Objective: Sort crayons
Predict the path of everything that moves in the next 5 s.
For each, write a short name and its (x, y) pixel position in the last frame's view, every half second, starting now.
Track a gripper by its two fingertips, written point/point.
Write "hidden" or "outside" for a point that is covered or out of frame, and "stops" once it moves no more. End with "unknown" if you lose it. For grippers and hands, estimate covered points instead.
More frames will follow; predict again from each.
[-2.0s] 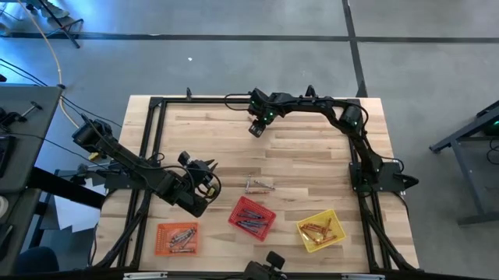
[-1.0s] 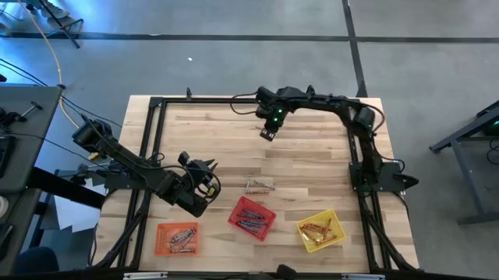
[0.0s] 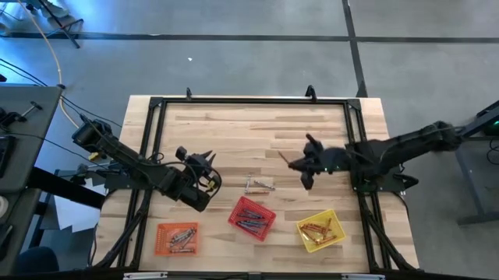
orange-brown crayon: (284, 158) (293, 186) (308, 219) (319, 232) (325, 230) (327, 228) (327, 229) (323, 233) stops
robot's left gripper: (213, 151)/(215, 153) (211, 141)/(214, 143) (209, 135)/(212, 136) (209, 135)/(212, 136) (209, 135)/(213, 136) (209, 135)/(213, 136) (209, 135)/(213, 136) (213, 140)/(216, 142) (214, 142)/(217, 144) (216, 146)/(219, 148) (217, 147)/(219, 149)
robot's right gripper: (290, 164)/(290, 164) (297, 192)/(297, 192) (309, 226)/(309, 226) (322, 240)/(322, 240) (328, 233)/(328, 233) (329, 232)/(329, 232) (329, 229)/(330, 225) (321, 216)/(323, 211) (306, 194)/(308, 189) (283, 182)/(284, 177) (273, 184)/(273, 179)

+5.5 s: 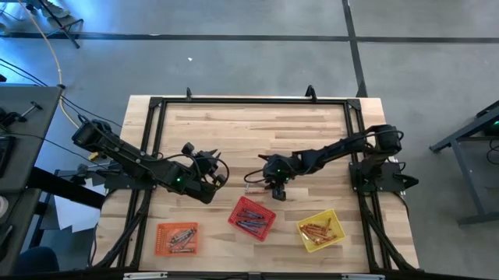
gray crayon: (264, 185) (264, 185) (263, 183) (261, 170) (257, 155) (260, 136) (269, 132) (266, 133) (264, 142) (263, 152) (263, 152)
robot's left gripper: (218, 150)/(220, 152) (218, 151)/(221, 153) (218, 151)/(221, 153) (218, 148)/(220, 151) (214, 140)/(217, 142) (227, 149)/(229, 152) (253, 153)/(254, 156) (245, 145)/(247, 148) (251, 145)/(251, 149) (260, 148)/(260, 157) (264, 148)/(265, 156)
robot's right gripper: (266, 189)/(266, 183) (266, 185)/(266, 181) (267, 183)/(267, 183) (266, 173)/(266, 173) (255, 155)/(255, 155) (262, 135)/(262, 135) (272, 133)/(272, 133) (264, 135)/(264, 135) (263, 150)/(263, 150) stops

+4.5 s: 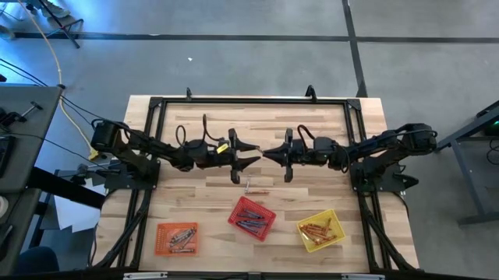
gray crayon: (263, 152) (263, 152) (263, 150) (254, 150) (234, 168) (209, 198) (184, 227) (179, 235) stops
robot's left gripper: (260, 148)/(260, 157) (264, 148)/(265, 156) (264, 148)/(264, 148) (262, 142)/(262, 142) (223, 177)/(223, 178) (190, 219)/(190, 219) (180, 231)/(181, 232) (183, 237)/(185, 240) (202, 224)/(204, 226) (225, 180)/(226, 183) (241, 168)/(242, 171)
robot's right gripper: (263, 154)/(263, 154) (263, 153)/(263, 153) (263, 153)/(263, 152) (263, 155)/(265, 145) (279, 151)/(282, 144) (281, 149)/(283, 143) (281, 149)/(283, 143) (281, 149)/(283, 143) (280, 151)/(283, 145) (278, 159)/(281, 152) (302, 166)/(305, 160)

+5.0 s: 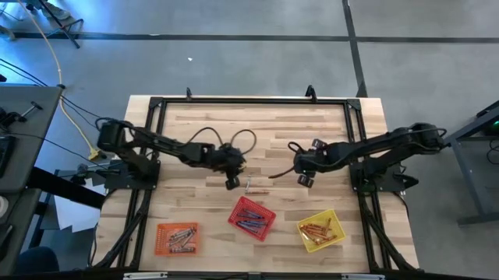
light gray crayon: (248, 184) (248, 184) hidden hidden hidden hidden hidden hidden (232, 189) (191, 217) (179, 229)
robot's left gripper: (241, 168)/(242, 171) (250, 164)/(251, 167) (248, 165)/(252, 167) (247, 175)/(250, 177) (246, 180)/(249, 182) (240, 177)/(240, 177) (244, 175)/(244, 175) (248, 168)/(248, 168) (234, 190)/(234, 190) (192, 216)/(192, 216) (177, 229)/(177, 229)
robot's right gripper: (302, 166)/(305, 160) (304, 170)/(307, 164) (317, 166)/(319, 159) (321, 162)/(324, 156) (321, 163)/(323, 156) (321, 163)/(322, 156) (321, 163)/(322, 156) (321, 163)/(323, 156) (312, 164)/(315, 157) (305, 164)/(309, 158) (304, 164)/(307, 158)

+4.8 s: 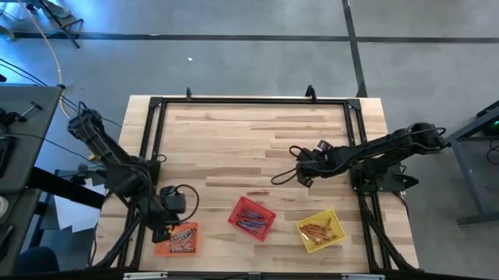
light gray crayon: (180, 226) (178, 234) (180, 236) (181, 237) (181, 238) hidden (181, 238) stops
robot's left gripper: (181, 223)/(181, 223) (177, 237)/(177, 237) (177, 237)/(177, 237) (176, 236)/(177, 238) (178, 239)/(180, 242) (207, 223)/(207, 226) (231, 164)/(233, 166) (235, 147)/(236, 150) (236, 142)/(238, 145) stops
robot's right gripper: (305, 164)/(308, 158) (301, 164)/(304, 158) (297, 165)/(300, 158) (297, 163)/(300, 157) (297, 163)/(300, 157) (287, 163)/(290, 157) (284, 161)/(285, 155) (268, 182)/(268, 175) (262, 198)/(261, 191) stops

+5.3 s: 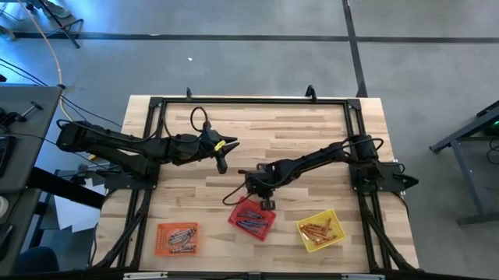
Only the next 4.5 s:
reddish-brown crayon: hidden hidden hidden hidden (291, 212) (306, 211) (311, 222) (311, 224) stops
robot's right gripper: (260, 194)/(260, 193) (264, 191)/(264, 191) (268, 180)/(268, 180) (277, 181)/(277, 180) (290, 212)/(290, 212) (305, 213)/(305, 213) (311, 224)/(311, 224) (311, 228)/(310, 227) (311, 231)/(310, 225) (303, 222)/(302, 216)

